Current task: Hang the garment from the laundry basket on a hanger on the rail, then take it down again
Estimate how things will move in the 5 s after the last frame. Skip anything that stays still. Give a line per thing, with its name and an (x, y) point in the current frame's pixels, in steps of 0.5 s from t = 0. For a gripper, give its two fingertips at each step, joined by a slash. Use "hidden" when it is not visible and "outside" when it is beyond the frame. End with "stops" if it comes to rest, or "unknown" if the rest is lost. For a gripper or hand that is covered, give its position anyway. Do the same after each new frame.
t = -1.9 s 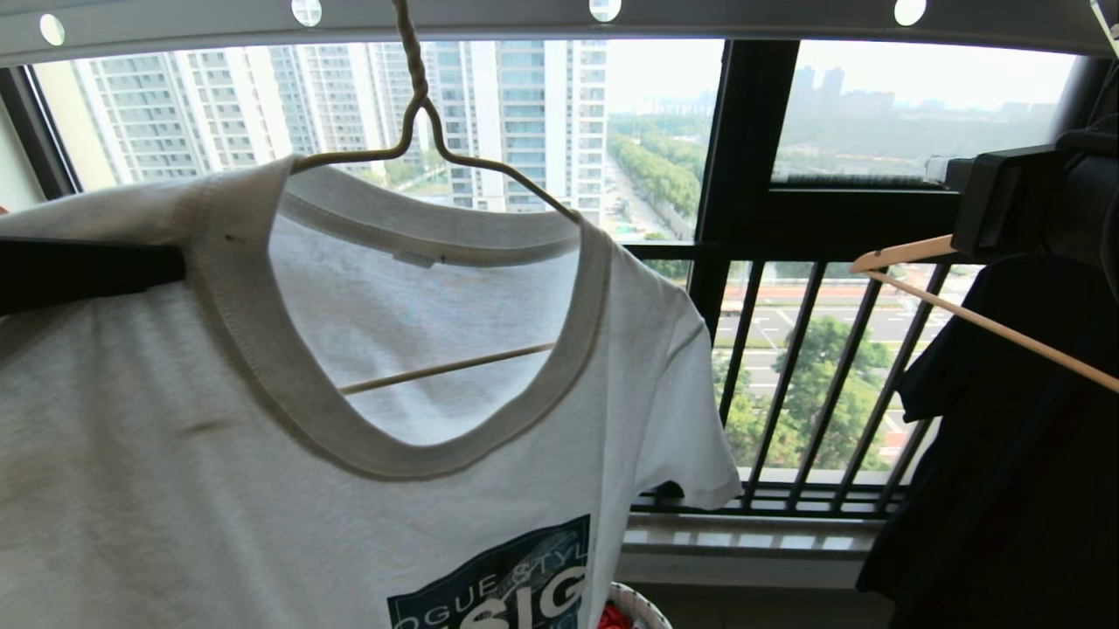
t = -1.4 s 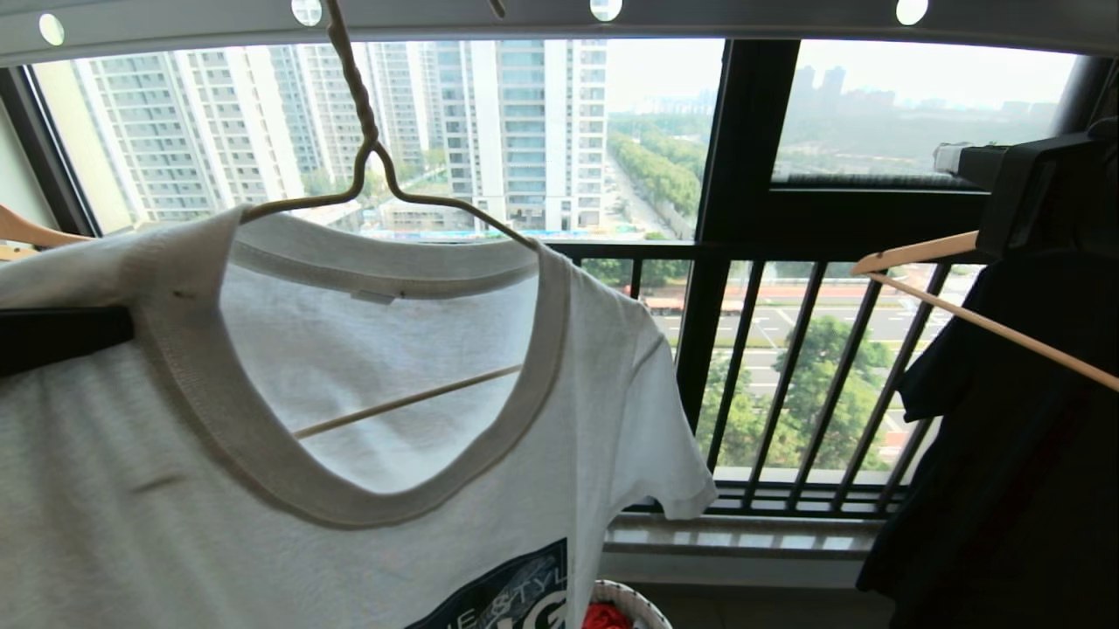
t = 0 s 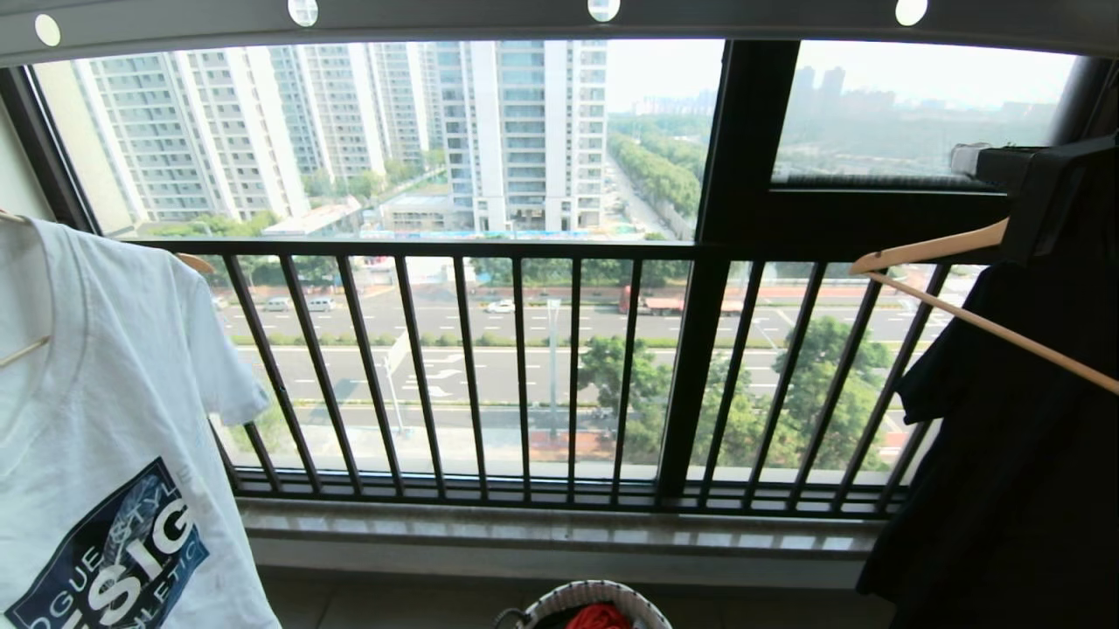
white printed T-shirt: (108, 437) (142, 437) (126, 446) (103, 428) (122, 428) (129, 432) (125, 421) (132, 422) (149, 431) (148, 433) (172, 436)
thin wire hanger: (9, 271) (25, 262) (9, 253) (5, 227) (26, 227) (30, 221) (36, 212) (48, 210) (63, 212) (80, 216) (106, 218)
robot's left gripper: outside outside outside outside outside outside outside outside outside (1, 248)/(14, 246) outside/(55, 242)
robot's right gripper: (953, 170)/(956, 169) (941, 189)/(943, 189) (925, 198)/(927, 198) (921, 200)/(923, 199) (918, 202)/(920, 202) (908, 209)/(911, 208) (905, 211)/(907, 211) (898, 216)/(900, 215) stops

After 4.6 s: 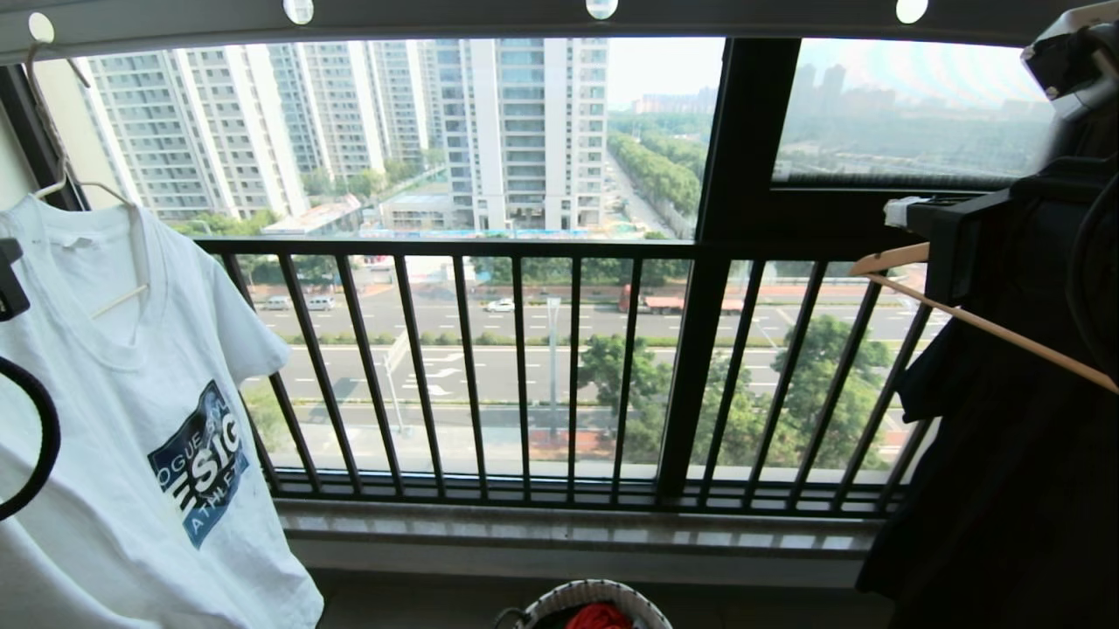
white printed T-shirt: (147, 433) (178, 437) (202, 440) (189, 436) (203, 434) (207, 438) (202, 439) (197, 433) (223, 432) (228, 437) (218, 437)
thin wire hanger: (84, 217) (112, 218) (127, 219) (128, 220) (137, 220) (131, 221) (125, 222) (124, 222) (137, 222) stops
robot's left gripper: outside/(24, 247) outside/(50, 238) outside outside outside outside outside outside stops
robot's right gripper: (892, 219)/(894, 219) (894, 218)/(896, 217) (902, 213)/(904, 212) (997, 150)/(1000, 149) outside outside outside outside stops

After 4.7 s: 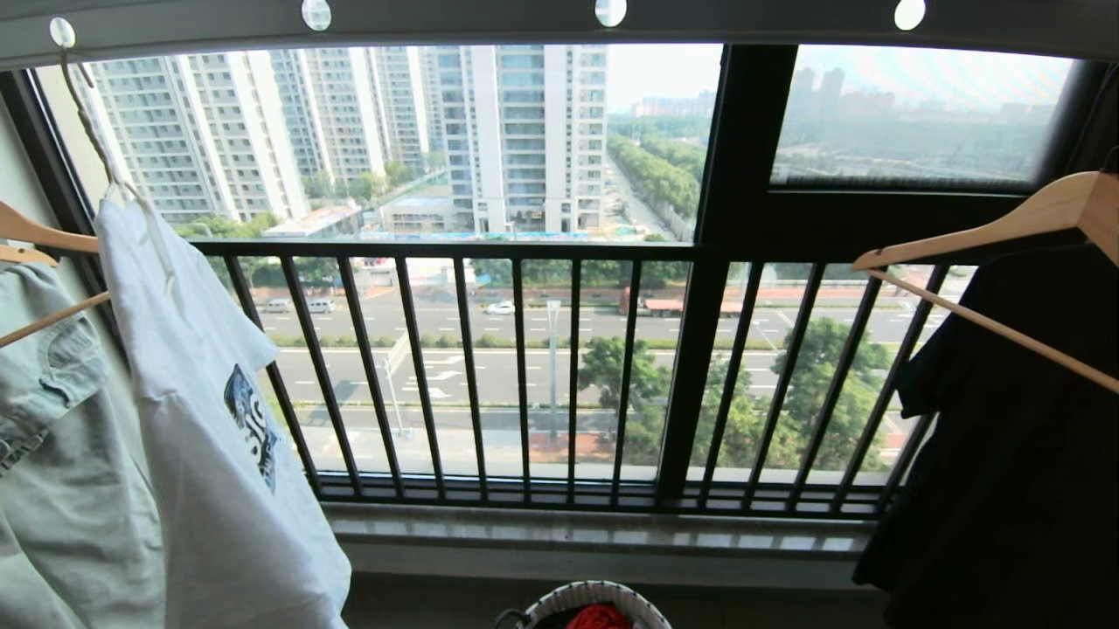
white printed T-shirt: (222, 437) (215, 437) (207, 437) (199, 437) (191, 434) (194, 436) (190, 437) (178, 436) (165, 433) (170, 433) (193, 441)
thin wire hanger: (142, 224) (136, 223) (130, 222) (127, 222) (126, 223) (131, 224) (127, 223) (118, 221) (114, 220) (119, 220) (130, 222)
robot's left gripper: outside outside outside outside outside outside outside (6, 160)/(85, 157) (28, 170)/(154, 166) (50, 169)/(184, 160) (99, 177)/(162, 173)

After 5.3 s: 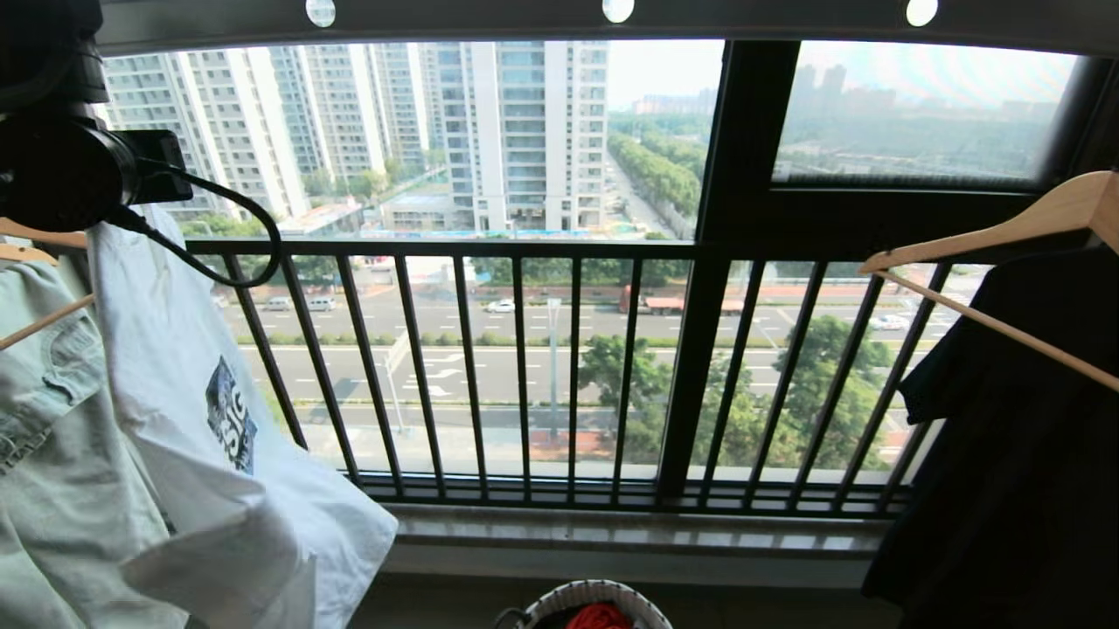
white printed T-shirt: (224, 454) (205, 443) (205, 435) (192, 428) (172, 420) (202, 440) (240, 464) (277, 488) (387, 497) (459, 498) (519, 484)
thin wire hanger: (136, 220) (136, 220) (126, 212) (113, 201) (100, 190) (146, 234) (202, 285) (258, 337) (392, 356) (471, 365) (521, 353)
robot's left gripper: (126, 175)/(134, 175) (122, 174)/(130, 173) (109, 168)/(117, 167) (92, 156)/(101, 155) (87, 144)/(96, 143) (51, 116)/(61, 116) (130, 166)/(140, 166) (298, 268)/(304, 269) (429, 297)/(434, 299) (506, 319)/(511, 321) (547, 302)/(551, 304)
robot's right gripper: outside outside outside outside outside outside outside outside outside (1091, 563)/(1092, 562) (862, 443)/(863, 442)

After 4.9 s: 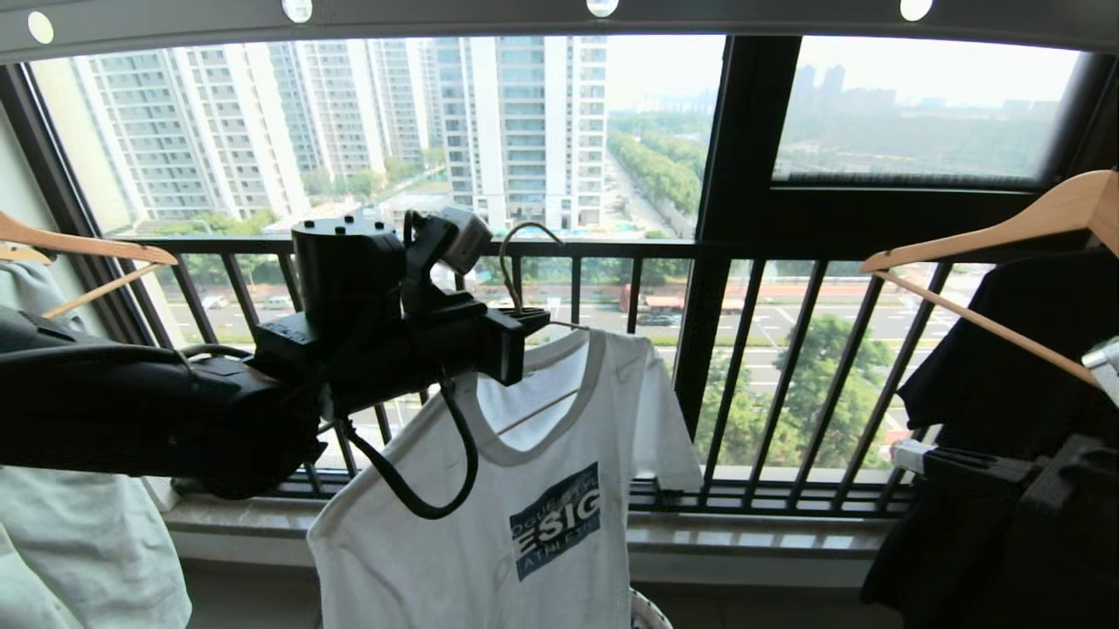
white printed T-shirt: (507, 489) (522, 485) (528, 485) (541, 484) (553, 484) (543, 479) (541, 476) (552, 478) (559, 479) stops
thin wire hanger: (518, 358) (526, 352) (534, 349) (551, 341) (557, 338) (555, 333) (554, 331) (564, 332) stops
robot's left gripper: (543, 308)/(547, 310) (554, 308)/(558, 309) (554, 297)/(558, 298) (577, 299)/(581, 300) (578, 294)/(583, 295) (578, 291)/(582, 292) (575, 285)/(579, 285) (584, 287)/(589, 287) (586, 291)/(591, 292) stops
robot's right gripper: (894, 456)/(895, 455) (702, 363)/(703, 363) (644, 362)/(648, 361) (617, 348)/(662, 340) (605, 343)/(670, 334) (603, 342)/(676, 330) (625, 327)/(701, 316) (627, 322)/(704, 312) (642, 318)/(702, 311) (678, 306)/(680, 306) (709, 287)/(711, 287)

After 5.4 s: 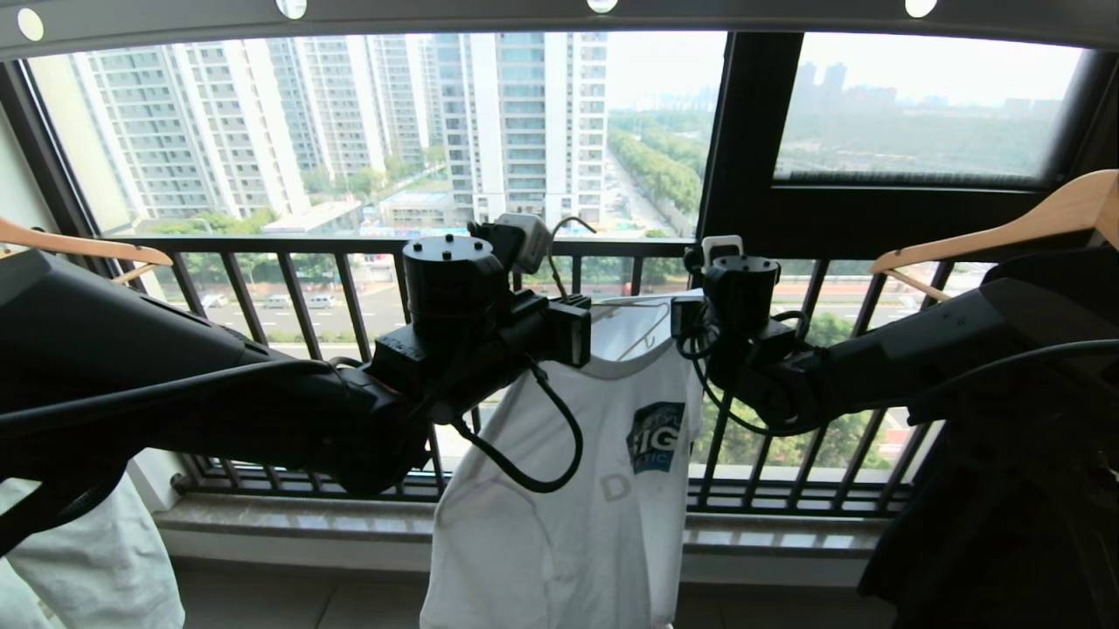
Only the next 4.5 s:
white printed T-shirt: (566, 475) (570, 472) (573, 469) (584, 464) (597, 458) (604, 457) (611, 463) (635, 463) (631, 488) (611, 522)
thin wire hanger: (563, 332) (561, 332) (558, 332) (573, 322) (590, 310) (603, 302) (600, 304) (593, 304) (575, 298) (555, 294)
robot's left gripper: (582, 293)/(586, 294) (580, 293)/(585, 294) (579, 294)/(583, 295) (578, 286)/(583, 287) (592, 287)/(597, 288) (588, 276)/(593, 277) (589, 259)/(594, 260) (585, 265)/(590, 266) (568, 261)/(573, 261) (551, 257)/(556, 257)
robot's right gripper: (709, 297)/(710, 297) (709, 304)/(711, 304) (730, 293)/(731, 293) (728, 301)/(729, 301) (727, 300)/(729, 300) (723, 306)/(725, 306) (680, 322)/(681, 322) (649, 336)/(651, 336) (641, 347)/(642, 347) (623, 386)/(624, 386)

